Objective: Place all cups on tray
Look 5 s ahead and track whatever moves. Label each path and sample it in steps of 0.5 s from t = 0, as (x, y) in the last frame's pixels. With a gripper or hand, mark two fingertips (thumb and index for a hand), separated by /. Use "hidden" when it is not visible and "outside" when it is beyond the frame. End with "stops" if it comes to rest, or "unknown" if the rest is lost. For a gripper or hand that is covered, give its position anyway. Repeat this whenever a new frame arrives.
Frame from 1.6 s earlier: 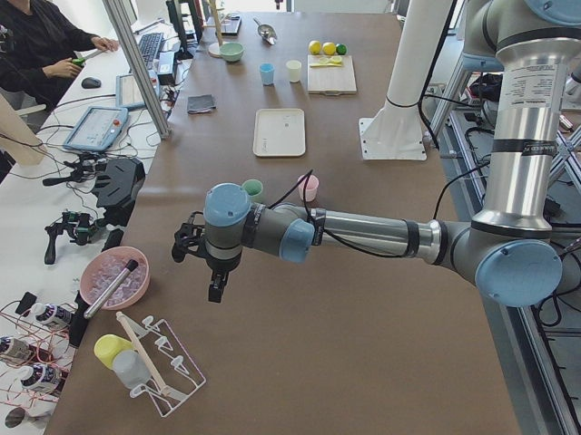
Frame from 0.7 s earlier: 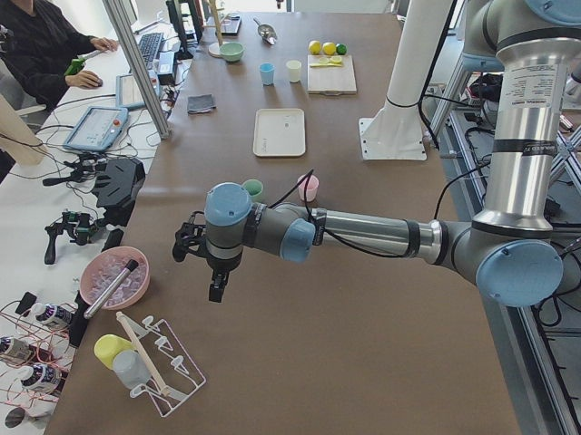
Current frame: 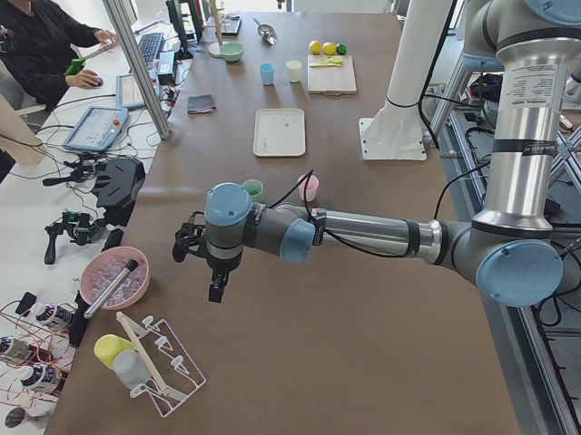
hand on the left: (93, 84)/(102, 82) (93, 84)/(102, 82) (92, 84)/(101, 81) (82, 68)/(90, 72) (76, 57)/(82, 65) (78, 57)/(83, 63) (71, 58)/(76, 63) (60, 60)/(64, 65) (54, 61)/(56, 65) outside outside
hand on the right: (106, 43)/(115, 43) (109, 44)/(117, 45) (112, 45)/(119, 47) (114, 47)/(121, 50) (112, 45)/(117, 49) (98, 37)/(103, 40) outside outside outside outside outside
robot's left gripper: (217, 297)/(226, 266) (218, 296)/(227, 265) (215, 277)/(227, 248) (217, 259)/(228, 231) (223, 244)/(231, 217) (224, 244)/(233, 218) (225, 246)/(234, 219) (227, 247)/(235, 220) (229, 239)/(236, 213) (251, 214)/(253, 189) (279, 202)/(281, 180)
robot's right gripper: (281, 11)/(284, 4) (281, 10)/(284, 4) (276, 7)/(278, 1) (274, 10)/(275, 3) (275, 31)/(274, 24) (285, 48)/(284, 41) (292, 63)/(292, 56) (297, 70)/(297, 65) (297, 67)/(297, 67) (291, 60)/(291, 59) (287, 64)/(287, 64)

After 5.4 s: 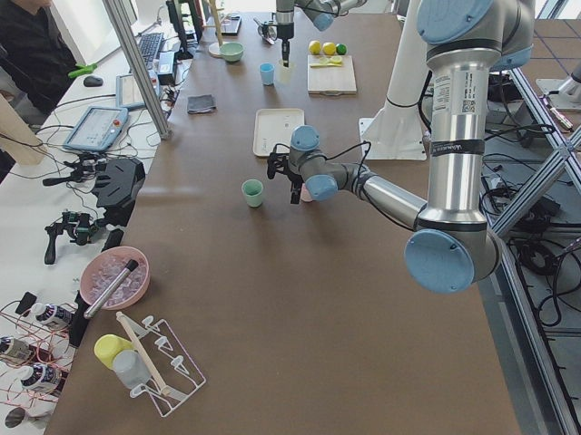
pink cup: (308, 188) (307, 186) (305, 184) (302, 169) (298, 150) (295, 131) stops
cream cup: (285, 73) (284, 82) (283, 92) (283, 98) (282, 104) (282, 109) (281, 111) hidden hidden hidden hidden
hand on the left: outside outside (109, 60)/(116, 56) (112, 59)/(118, 57) (115, 57)/(121, 57) (119, 56)/(124, 58) (120, 55)/(125, 58) (120, 54)/(125, 57) stops
hand on the right: outside outside (103, 46)/(111, 46) (106, 46)/(113, 47) (110, 46)/(116, 48) (114, 46)/(120, 49) stops
robot's left gripper: (294, 202)/(296, 181) (304, 200)/(306, 182) (306, 192)/(307, 190) (294, 172)/(294, 171) (287, 140)/(287, 140) (290, 133)/(290, 133) (296, 137)/(296, 136) (293, 140)/(293, 138) (288, 143)/(287, 128) (279, 140)/(278, 124) (260, 138)/(261, 122)
robot's right gripper: (286, 70)/(286, 69) (285, 77)/(285, 77) (284, 88)/(284, 88) (286, 98)/(286, 98) (284, 106)/(284, 106) (273, 97)/(275, 90) (256, 70)/(259, 63) (253, 60)/(255, 52) (266, 65)/(267, 57) (272, 74)/(273, 66) (266, 75)/(266, 72)

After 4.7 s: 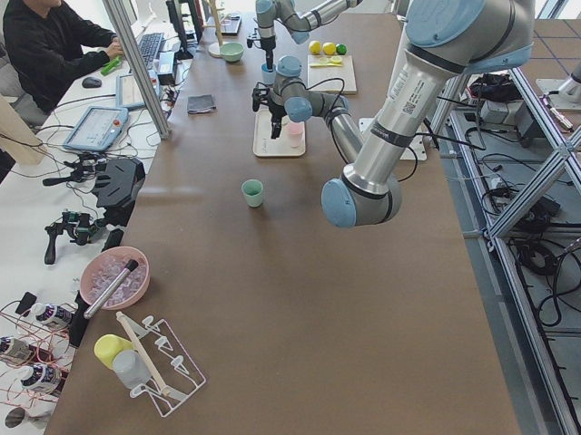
green cup: (252, 192) (252, 192) (252, 192) (253, 192) (254, 190) (255, 189) (254, 177) (252, 144) (257, 131) (265, 129) (264, 133)
blue cup: (269, 73) (264, 77) (259, 80) (257, 85) (259, 93) (260, 101) (261, 106) hidden hidden hidden hidden
robot's left gripper: (273, 139)/(273, 123) (255, 140)/(257, 124) (241, 163)/(245, 149) (236, 200)/(244, 182) (241, 207)/(247, 188) (252, 208)/(256, 195) (248, 187)/(248, 186) (245, 152)/(245, 151) (263, 138)/(263, 137) (267, 137)/(267, 136) (265, 144)/(265, 141)
robot's right gripper: (271, 76)/(272, 69) (264, 73)/(264, 73) (259, 72)/(259, 72) (257, 80)/(257, 80) (260, 91)/(260, 91) (262, 97)/(262, 96) (261, 101)/(261, 101) (258, 102)/(260, 97) (251, 85)/(255, 77) (251, 69)/(254, 61) (250, 60)/(253, 52)

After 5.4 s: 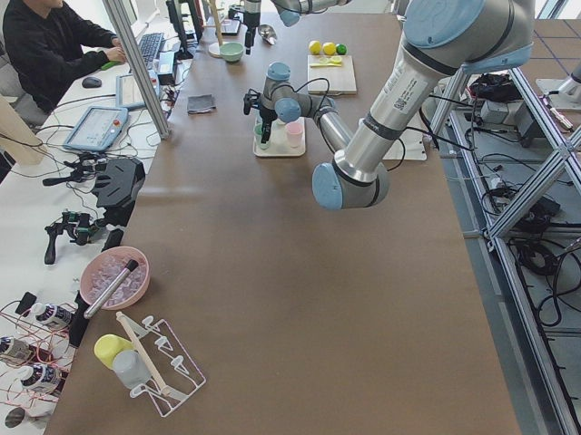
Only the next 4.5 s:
robot's left gripper: (263, 143)/(264, 133) (246, 150)/(249, 132) (222, 182)/(232, 165) (223, 219)/(231, 198) (217, 271)/(228, 244) (217, 305)/(229, 275) (215, 306)/(227, 275) (216, 307)/(228, 276) stops
robot's right gripper: (249, 56)/(252, 48) (251, 49)/(254, 41) (254, 37)/(257, 28) (266, 25)/(268, 17) (274, 16)/(276, 10) stops

